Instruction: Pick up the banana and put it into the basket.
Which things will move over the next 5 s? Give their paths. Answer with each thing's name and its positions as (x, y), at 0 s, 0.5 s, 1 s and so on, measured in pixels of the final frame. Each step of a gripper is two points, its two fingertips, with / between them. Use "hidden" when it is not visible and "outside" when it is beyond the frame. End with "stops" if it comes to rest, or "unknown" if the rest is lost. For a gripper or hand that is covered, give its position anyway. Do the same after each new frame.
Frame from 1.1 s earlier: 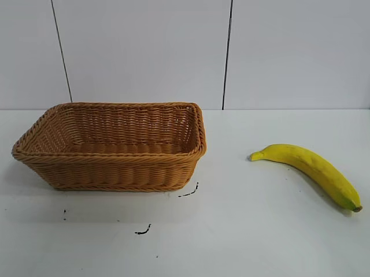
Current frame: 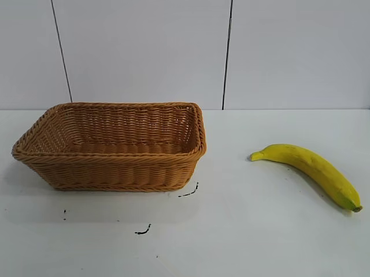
yellow banana: (312, 168) (312, 168) (312, 168) (312, 168) (312, 168) (312, 168) (312, 168) (313, 162) (315, 154) (322, 108) (282, 69)
black robot gripper: outside outside outside (335, 113)/(369, 98) (319, 114)/(356, 99) (307, 135)/(344, 119) (295, 161)/(332, 146) (297, 165)/(329, 150) (304, 160)/(329, 146) (314, 115)/(338, 102) (275, 77)/(298, 64)

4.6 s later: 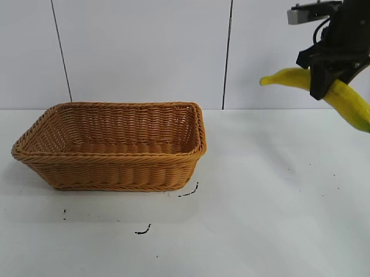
yellow banana: (324, 92) (266, 60) (184, 53) (120, 92) (115, 131) (114, 142) stops
black robot gripper: (317, 99)/(341, 86) (259, 69)/(281, 55) (178, 63)/(196, 49) (114, 106)/(129, 93) (107, 139)/(122, 128) (101, 110)/(116, 98) (151, 67)/(192, 59) (252, 57)/(297, 55) (294, 63)/(341, 63) (303, 67)/(354, 69) outside

